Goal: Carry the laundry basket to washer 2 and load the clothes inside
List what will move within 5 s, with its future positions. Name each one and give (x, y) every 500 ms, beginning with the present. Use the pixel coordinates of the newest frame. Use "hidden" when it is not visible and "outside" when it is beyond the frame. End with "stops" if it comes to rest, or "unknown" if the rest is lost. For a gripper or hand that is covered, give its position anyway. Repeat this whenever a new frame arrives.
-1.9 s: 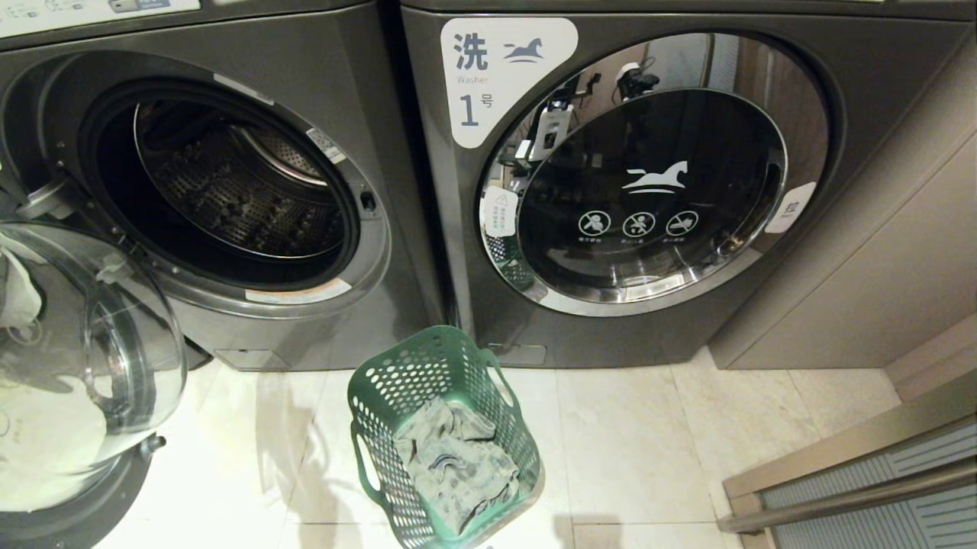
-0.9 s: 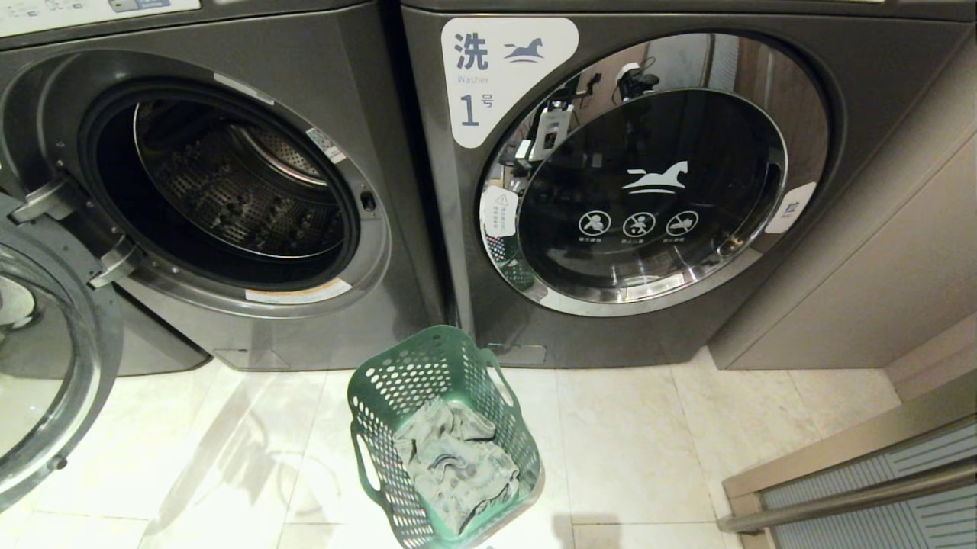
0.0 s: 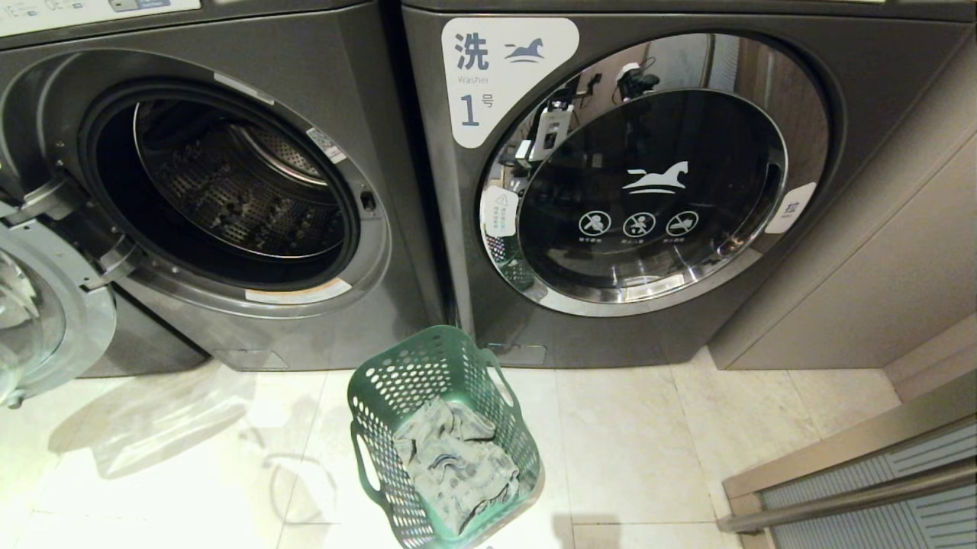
round glass washer door: (12, 305) (12, 317) (12, 315) (12, 311) (12, 308) (12, 306) (12, 305) (12, 305) (12, 305) (18, 279) (26, 259)
green plastic laundry basket: (444, 435) (444, 435) (444, 435) (444, 435) (444, 435) (444, 435) (444, 435) (444, 435) (444, 435) (447, 412) (450, 393)
grey-green denim shorts: (455, 464) (455, 464) (455, 464) (455, 464) (455, 464) (455, 464) (455, 464) (455, 464) (455, 464) (457, 442) (458, 424)
robot's left gripper: outside outside outside outside (63, 544) outside outside outside stops

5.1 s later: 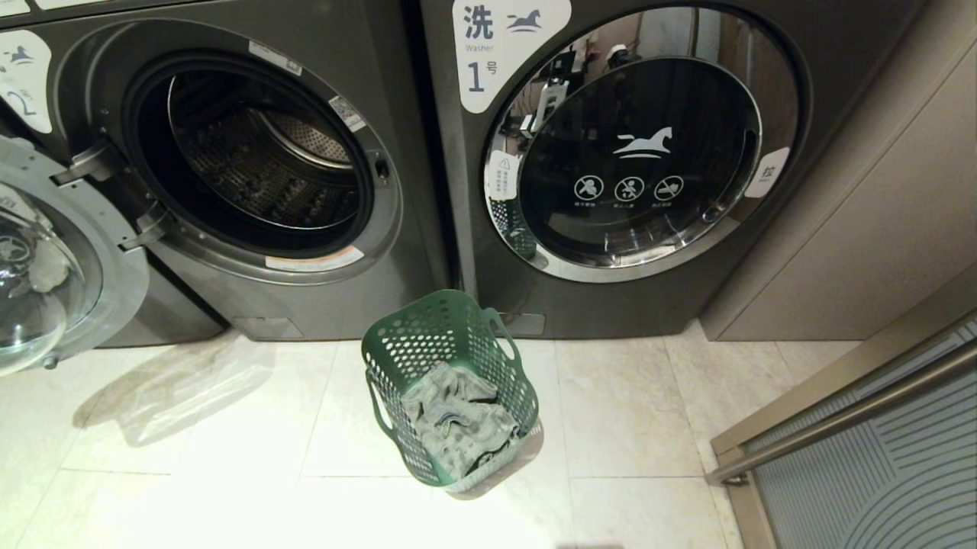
round glass washer door: (27, 255) (35, 253) (50, 251) (74, 248) (85, 246) (89, 246) (87, 244) (72, 228) (51, 212) (29, 198) (21, 191)
green plastic laundry basket: (450, 389) (464, 388) (491, 387) (537, 387) (554, 389) (559, 389) (559, 387) (561, 373) (565, 353) (570, 335) (572, 328)
grey-green denim shorts: (458, 419) (468, 418) (491, 418) (529, 419) (544, 419) (548, 419) (548, 417) (547, 400) (547, 377) (549, 358) (550, 350)

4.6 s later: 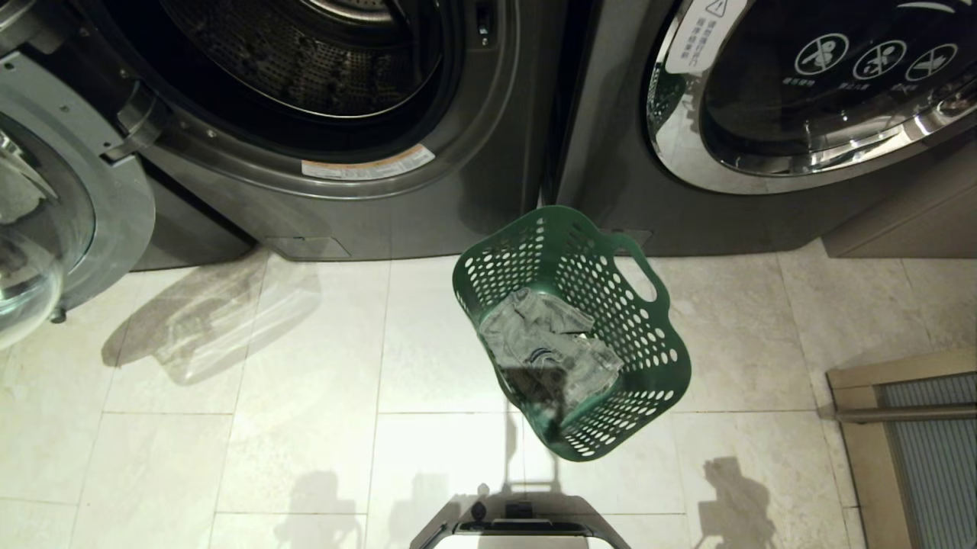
round glass washer door: (24, 195) (20, 190) (16, 185) stops
green plastic laundry basket: (571, 331) (572, 327) (573, 324) (574, 320) (574, 320) (574, 320) (574, 320) (575, 320) (584, 318) (605, 325) (614, 329)
grey-green denim shorts: (550, 354) (550, 350) (551, 345) (551, 342) (551, 342) (551, 342) (551, 342) (551, 342) (556, 342) (570, 345) (576, 348)
robot's right gripper: outside (625, 423) outside (811, 396) (705, 444) (629, 374) (598, 354) (590, 374) (625, 358) (638, 368) (637, 380)

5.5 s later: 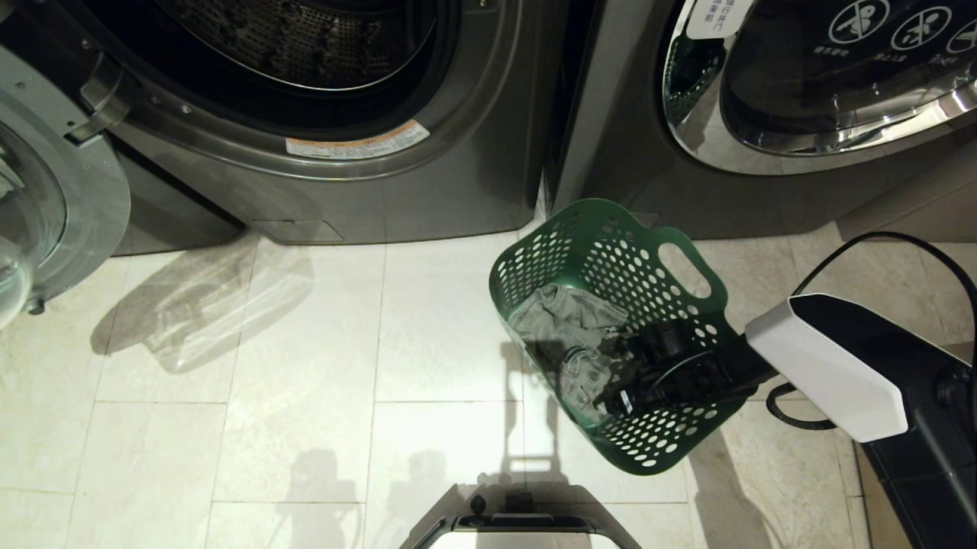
robot's right gripper: (630, 399) (627, 403) (627, 404) (629, 404) (640, 365) (658, 337) (651, 358) (627, 371) (638, 400) (627, 408) (609, 395)

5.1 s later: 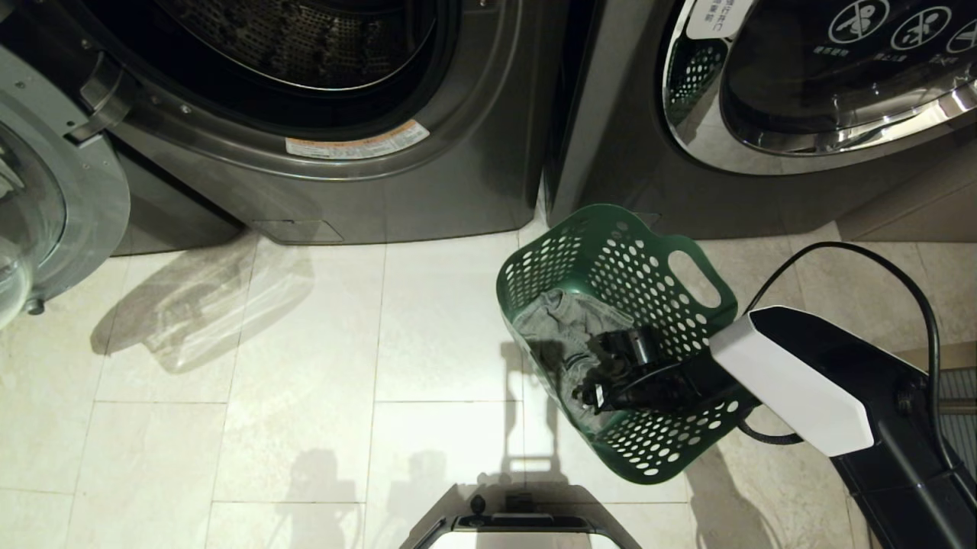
grey-green denim shorts: (580, 357) (580, 357) (579, 357) (579, 356) (581, 354) (589, 345) (611, 325) (647, 267) (667, 215) (681, 164) (695, 134)
robot's right gripper: (610, 395) (608, 384) (601, 385) (602, 394) (613, 394) (641, 343) (679, 266) (717, 174) outside outside outside

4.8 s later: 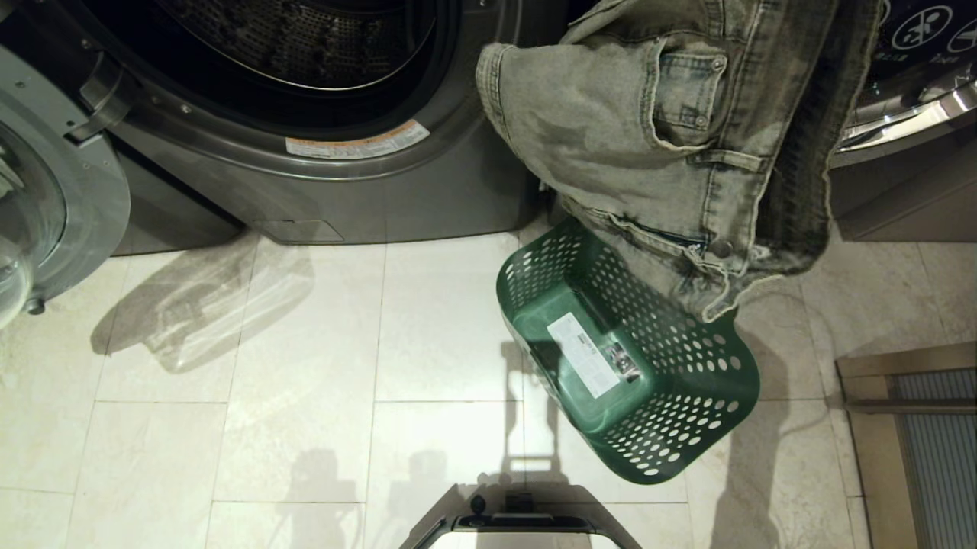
round glass washer door: (12, 180) (11, 185) (22, 187) (51, 186) (88, 188) (108, 190) (114, 191) stops
green plastic laundry basket: (626, 342) (626, 342) (649, 342) (707, 344) (762, 345) (787, 344) (792, 344) stops
grey-green denim shorts: (690, 134) (703, 134) (709, 138) (704, 149) (729, 160) (740, 168) (732, 173) (730, 177) (754, 179) (795, 193) (840, 217)
robot's right gripper: outside outside outside outside outside outside (901, 12) (880, 36) (892, 44) outside outside

